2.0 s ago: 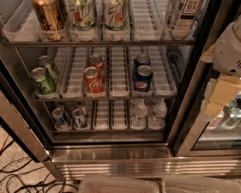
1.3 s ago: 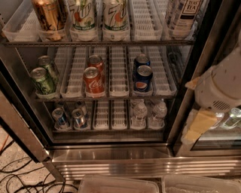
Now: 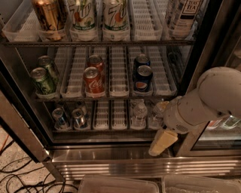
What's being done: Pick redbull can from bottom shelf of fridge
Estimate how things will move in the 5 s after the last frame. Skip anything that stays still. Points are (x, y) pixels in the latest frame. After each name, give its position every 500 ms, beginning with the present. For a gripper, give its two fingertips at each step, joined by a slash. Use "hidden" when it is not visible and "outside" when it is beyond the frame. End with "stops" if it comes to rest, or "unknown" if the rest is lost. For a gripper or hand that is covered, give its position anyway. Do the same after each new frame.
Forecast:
robot gripper: (152, 154)/(158, 105) (144, 152)/(151, 104) (137, 152)/(148, 103) (134, 151)/(148, 102) (132, 149)/(148, 101) (113, 152)/(135, 109) (95, 159)/(120, 120) (88, 162)/(114, 123) (82, 164)/(108, 127) (74, 170)/(100, 132) (61, 182)/(89, 141)

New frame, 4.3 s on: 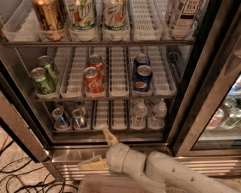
robot gripper: (78, 166)/(104, 129) (65, 178)/(93, 138) (52, 187)/(82, 146) (45, 187)/(79, 148) (43, 182)/(78, 146) (43, 175)/(78, 142) (41, 165)/(78, 138) (41, 165)/(79, 136) (41, 162)/(79, 135) (39, 156)/(77, 132) (39, 154)/(76, 130)

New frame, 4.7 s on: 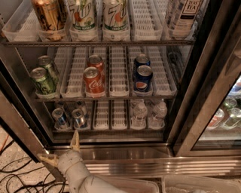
robot gripper: (38, 155)/(76, 131) (39, 153)/(76, 130) (45, 150)/(83, 130) (51, 148)/(89, 130) (49, 147)/(87, 130) (49, 144)/(83, 129) (55, 139)/(78, 129) (56, 138)/(76, 129) (54, 139)/(77, 128) (53, 138)/(75, 127) (52, 135)/(74, 124)

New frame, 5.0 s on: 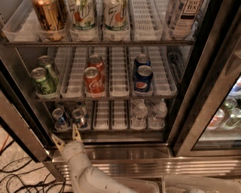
robot gripper: (52, 135)/(74, 124) (50, 131)/(72, 121) (50, 128)/(71, 118) (49, 124)/(70, 115) (51, 122)/(69, 113) (53, 120)/(68, 113) (53, 119)/(68, 113) (53, 119)/(68, 113) (53, 119)/(68, 112) (52, 119)/(67, 110) (50, 122)/(66, 112)

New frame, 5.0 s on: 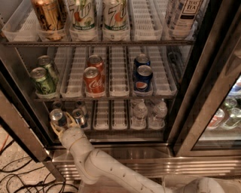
Red Bull can: (60, 119) (60, 126) (61, 130) (63, 133) (65, 135) (67, 136) (71, 137) (76, 138) (80, 136) (82, 134) (82, 129)
robot gripper: (50, 122)/(66, 112) (51, 130)/(65, 119) (52, 136)/(66, 123) (55, 140)/(68, 126) (58, 142)/(70, 127) (60, 144)/(72, 129) (65, 145)/(77, 130) (69, 146)/(81, 130) (72, 144)/(85, 129) (73, 141)/(86, 125) (73, 136)/(86, 120)

